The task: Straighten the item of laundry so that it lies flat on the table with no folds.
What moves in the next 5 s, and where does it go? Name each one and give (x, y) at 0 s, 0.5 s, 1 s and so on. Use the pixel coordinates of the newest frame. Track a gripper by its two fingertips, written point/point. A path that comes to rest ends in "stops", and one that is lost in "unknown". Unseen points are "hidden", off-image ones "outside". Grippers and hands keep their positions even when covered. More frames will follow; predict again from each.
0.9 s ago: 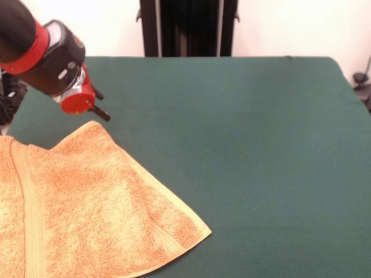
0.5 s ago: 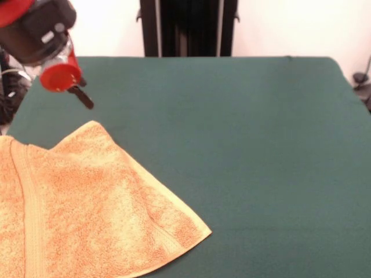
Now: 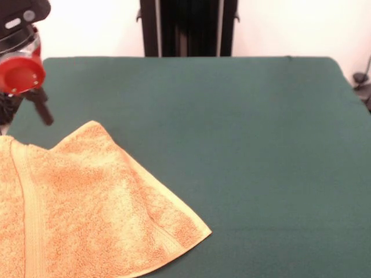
red and black robot gripper: (50, 123)/(45, 99) (44, 169)/(41, 138) (88, 180)/(82, 147) (122, 172)/(115, 142) (107, 184)/(103, 156) (103, 188)/(100, 161) (118, 146)/(113, 119) (94, 105)/(90, 76) (14, 117)/(13, 88) outside outside

